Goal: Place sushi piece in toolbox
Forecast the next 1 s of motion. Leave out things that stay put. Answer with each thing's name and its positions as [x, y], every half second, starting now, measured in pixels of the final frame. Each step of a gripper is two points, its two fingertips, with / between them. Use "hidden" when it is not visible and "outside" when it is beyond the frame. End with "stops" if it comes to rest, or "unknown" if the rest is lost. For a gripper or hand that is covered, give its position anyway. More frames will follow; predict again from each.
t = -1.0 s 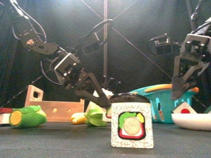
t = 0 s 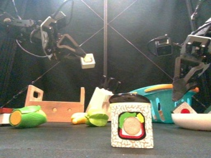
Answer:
small white square sushi piece: [88, 61] [77, 77] hidden
left gripper: [84, 58]/[86, 55] [74, 74]/[76, 73] [69, 92]/[74, 90]
right gripper: [173, 101]/[176, 102] [173, 105]/[176, 105] [173, 106]/[176, 106]

